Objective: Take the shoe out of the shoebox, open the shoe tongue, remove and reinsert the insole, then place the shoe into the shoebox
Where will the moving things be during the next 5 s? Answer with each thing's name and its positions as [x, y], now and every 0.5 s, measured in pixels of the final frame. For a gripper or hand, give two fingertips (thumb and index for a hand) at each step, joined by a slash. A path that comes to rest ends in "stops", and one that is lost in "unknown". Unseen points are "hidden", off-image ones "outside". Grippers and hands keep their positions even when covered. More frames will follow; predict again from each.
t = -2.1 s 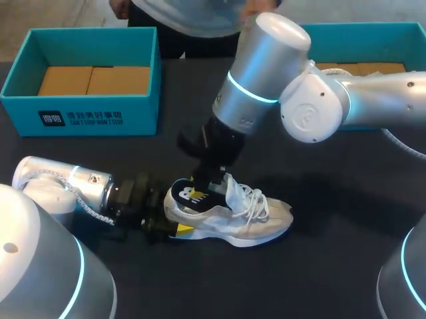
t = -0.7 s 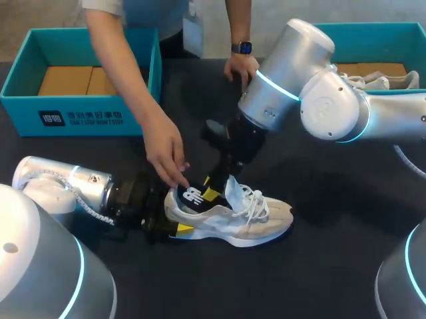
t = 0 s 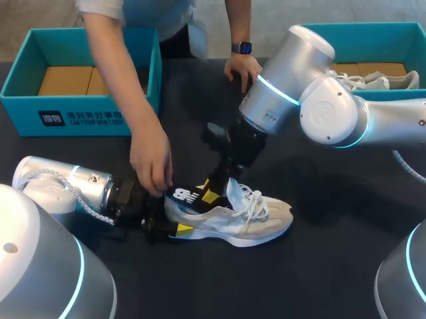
black insole with white logo: [220, 208] [219, 207] [219, 207] [219, 207] [219, 208] [218, 208] [217, 206] [216, 205] [216, 205] [215, 205] [214, 202]
hand on the left: [170, 184]/[164, 191] [8, 76]/[1, 85] [12, 70]/[3, 82] [13, 68]/[4, 81] [13, 68]/[3, 82] [13, 69]/[3, 82] [13, 69]/[3, 82] [13, 69]/[3, 82] [13, 69]/[3, 81] [13, 68]/[4, 80] [16, 65]/[5, 78]
hand on the right: [230, 80]/[244, 92] [231, 80]/[244, 90] [221, 78]/[237, 83] [203, 74]/[227, 80] [193, 74]/[221, 79] [192, 74]/[221, 79] [192, 73]/[221, 79] [193, 69]/[220, 77] [194, 58]/[216, 70] [192, 48]/[210, 59] [190, 40]/[205, 50]
robot's right gripper: [206, 202]/[205, 195] [204, 197]/[203, 191] [202, 190]/[201, 184] [199, 190]/[197, 185] [194, 194]/[192, 190] [190, 195]/[190, 195] [191, 188]/[191, 187] [194, 194]/[191, 189] [192, 200]/[190, 197] [191, 200]/[190, 198] [187, 193]/[187, 193]

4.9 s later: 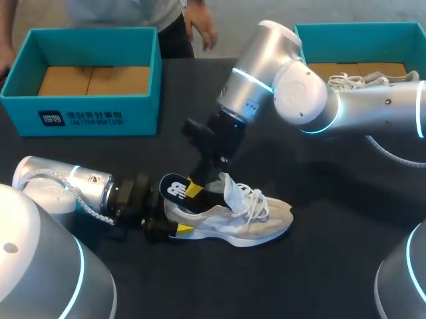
black insole with white logo: [215, 204] [208, 194] [201, 184] [197, 175] [196, 163] [198, 134] [213, 111] [221, 101] [228, 86] [242, 83] [252, 87]
hand on the left: [14, 67]/[4, 80] [22, 56]/[8, 73] [30, 45]/[12, 66] [34, 33]/[18, 49] [38, 14]/[25, 20] [46, 16]/[33, 25] [110, 25]/[100, 34] [199, 25]/[192, 35] [249, 22]/[242, 33] [265, 20]/[258, 32] outside
robot's right gripper: [188, 196]/[188, 195] [182, 182]/[182, 181] [181, 166]/[181, 165] [181, 153]/[181, 152] [176, 141]/[176, 140] [183, 116]/[183, 115] [199, 84]/[199, 83] [209, 82]/[209, 81] [214, 59]/[213, 58] [237, 40]/[236, 40] [246, 62]/[247, 61]

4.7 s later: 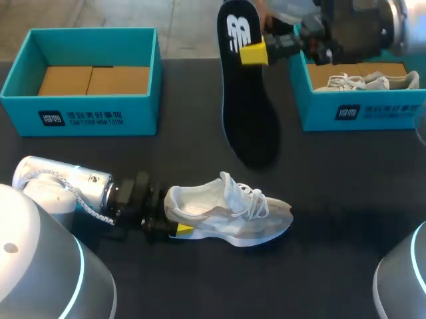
black insole with white logo: [248, 87] [255, 88] [268, 93] [285, 104] [295, 122] [304, 136] stops
hand on the right: outside [298, 17]/[306, 23] [272, 16]/[279, 24] [241, 14]/[246, 27] [257, 20]/[262, 31] [267, 25]/[272, 36] [253, 29]/[258, 41] outside outside outside outside
robot's left gripper: [197, 203]/[193, 228] [197, 203]/[193, 228] [197, 203]/[193, 228] [197, 203]/[193, 228] [197, 203]/[193, 228] [197, 203]/[193, 228] [196, 202]/[192, 229] [192, 201]/[185, 230] [179, 197]/[172, 226] [160, 189]/[150, 217] [148, 173]/[138, 202]
robot's right gripper: [241, 57]/[241, 56] [249, 56]/[249, 56] [261, 60]/[261, 60] [286, 60]/[286, 59] [300, 73]/[299, 73] [300, 99]/[300, 98] stops

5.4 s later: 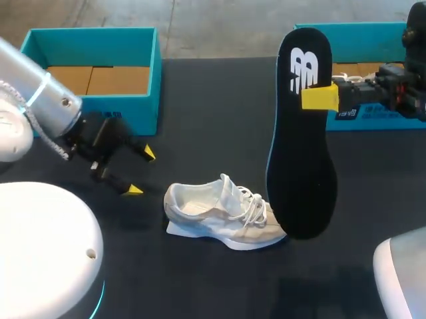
beige and white sneaker: [224, 217] [224, 217] [224, 217] [224, 217] [224, 217] [224, 216] [224, 214] [220, 211] [208, 209] [197, 207] [196, 209]
robot's left gripper: [151, 161]/[141, 191] [164, 152]/[153, 183] [190, 151]/[180, 181] [210, 161]/[199, 191] [223, 172]/[211, 200] [224, 178]/[215, 202] [219, 190]/[218, 194] [222, 183]/[221, 185] [214, 177]/[213, 178] [202, 181]/[200, 181] [208, 187]/[206, 187]

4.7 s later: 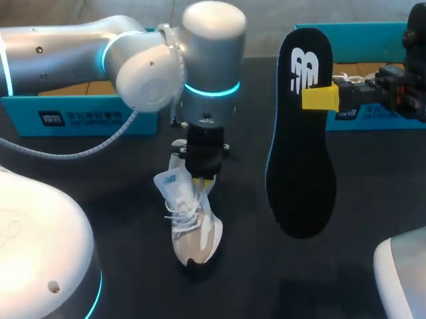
beige and white sneaker: [192, 207] [198, 211] [204, 215] [199, 224] [194, 233] [199, 235] stops
robot's left gripper: [203, 185]/[201, 185] [211, 188]/[210, 188] [215, 194]/[213, 194] [211, 204]/[209, 204] [203, 212]/[201, 211] [213, 214]/[211, 214] [234, 213]/[208, 210] [255, 186]/[217, 192] [250, 147]/[215, 165] [230, 121]/[205, 148] [216, 102]/[206, 136]

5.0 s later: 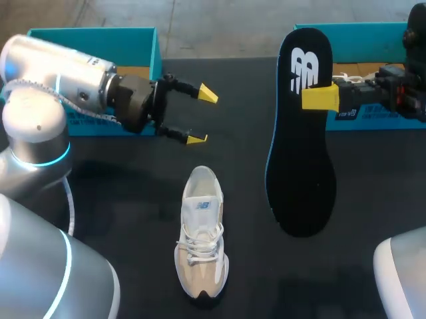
black insole with white logo: [302, 138] [302, 138] [302, 129] [301, 106] [291, 76] [292, 61] [294, 56] [280, 65] [266, 82] [259, 86] [250, 94]
robot's left gripper: [216, 102]/[206, 136] [212, 92]/[208, 126] [212, 91]/[208, 126] [212, 91]/[209, 125] [212, 91]/[208, 125] [212, 91]/[208, 125] [212, 91]/[208, 125] [212, 91]/[208, 125] [212, 91]/[208, 125] [211, 89]/[208, 123] [200, 91]/[202, 121]
robot's right gripper: [302, 101]/[302, 100] [302, 101]/[302, 100] [305, 90]/[305, 90] [306, 63]/[305, 64] [294, 35]/[293, 35] [290, 19]/[290, 19] [291, 14]/[290, 15] [277, 28]/[276, 28] [265, 43]/[265, 43] [257, 47]/[257, 48] [249, 57]/[249, 57]

